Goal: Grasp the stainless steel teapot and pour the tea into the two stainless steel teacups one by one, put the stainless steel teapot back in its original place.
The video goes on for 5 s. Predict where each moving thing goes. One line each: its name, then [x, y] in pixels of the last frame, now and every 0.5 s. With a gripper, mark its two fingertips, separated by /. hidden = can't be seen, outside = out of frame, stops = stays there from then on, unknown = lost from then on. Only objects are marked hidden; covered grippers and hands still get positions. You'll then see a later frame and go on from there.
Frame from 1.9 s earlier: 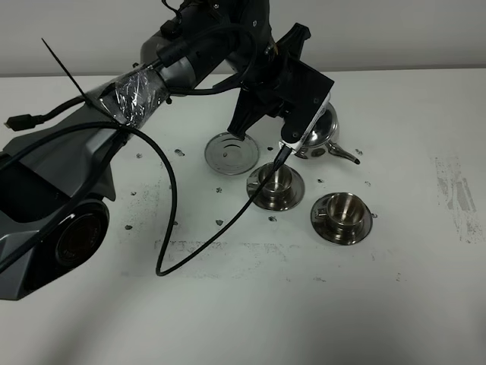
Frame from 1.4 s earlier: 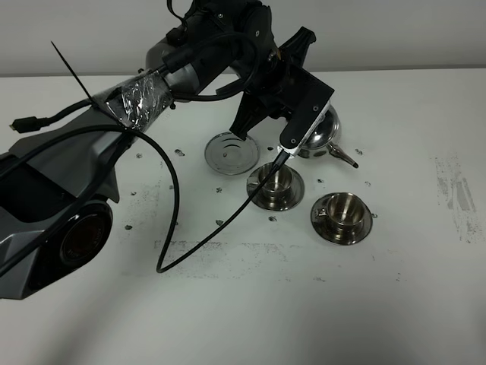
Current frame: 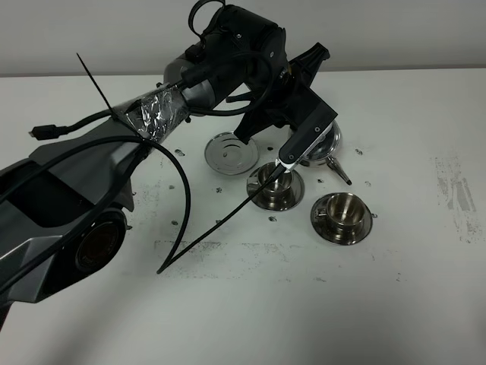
stainless steel teapot: [315, 140] [315, 142] [314, 143] [316, 146] [320, 149] [320, 149] [319, 148] [319, 147] [318, 146] stops
black robot gripper: [289, 126]/[292, 121] [290, 127]/[293, 122] [289, 127]/[292, 121] [293, 129]/[296, 123] [297, 132]/[300, 126] [297, 131]/[300, 126] [296, 131]/[299, 125] [296, 130]/[299, 125] stops

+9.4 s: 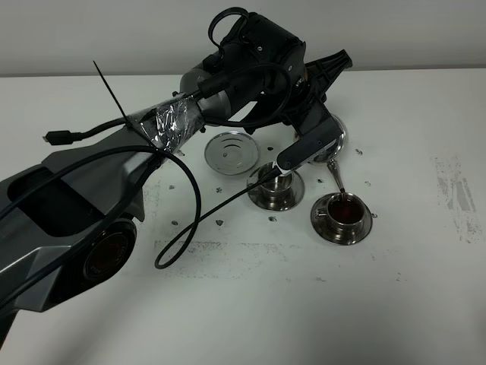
stainless steel teapot: [320, 138] [320, 137] [320, 137] [323, 138] [326, 139] [329, 116] [330, 106] [328, 122] [328, 141] [328, 149] [315, 134]
black robot gripper: [298, 119]/[301, 114] [299, 119]/[302, 113] [299, 119]/[302, 113] [299, 122]/[303, 116] [300, 125]/[303, 120] [298, 116]/[299, 110] [297, 118]/[295, 112] [297, 137]/[294, 131] [299, 155]/[296, 149] [299, 162]/[296, 156] [285, 149]/[282, 143]

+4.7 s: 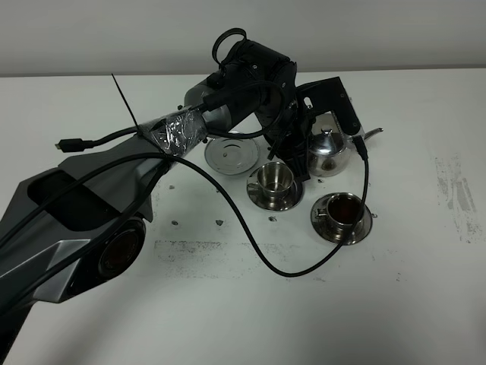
stainless steel teapot: [328, 151] [304, 121] [280, 92] [260, 74] [240, 66] [217, 84] [203, 124] [203, 145] [203, 158] [209, 158] [210, 153]
black robot gripper: [299, 163]/[296, 158] [273, 137]/[270, 131] [248, 111]/[244, 105] [227, 94]/[223, 88] [208, 87]/[204, 81] [184, 103]/[180, 97] [167, 141]/[163, 134] [168, 158]/[165, 151] [167, 168]/[165, 161] [174, 164]/[173, 157] [175, 158]/[175, 151]

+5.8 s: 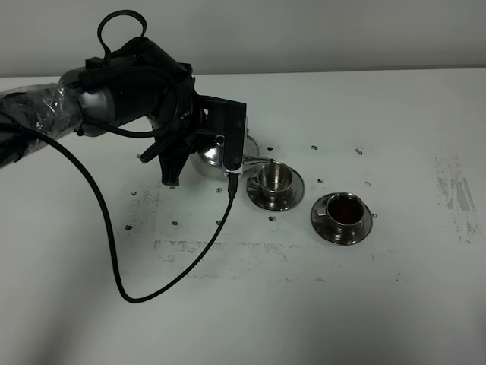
stainless steel teapot: [217, 148] [215, 145] [215, 142] [216, 141] [218, 139] [219, 138] stops
black robot gripper: [183, 151]/[183, 144] [181, 147]/[181, 140] [181, 142]/[182, 136] [183, 138]/[184, 132] [185, 134]/[187, 128] [186, 131]/[189, 125] [186, 130]/[189, 124] [186, 128]/[188, 122] stops

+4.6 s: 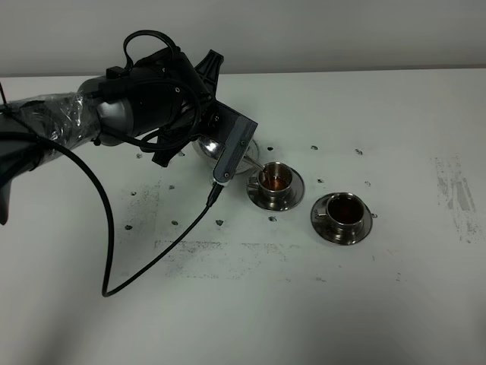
stainless steel teapot: [218, 137] [216, 134] [215, 131] [217, 129] [219, 126] [221, 125] stops
black robot gripper: [188, 127]/[190, 121] [186, 124]/[188, 118] [185, 121]/[188, 115] [187, 118]/[190, 112] [190, 115]/[192, 109] [192, 113]/[194, 107] [193, 111]/[195, 105] stops

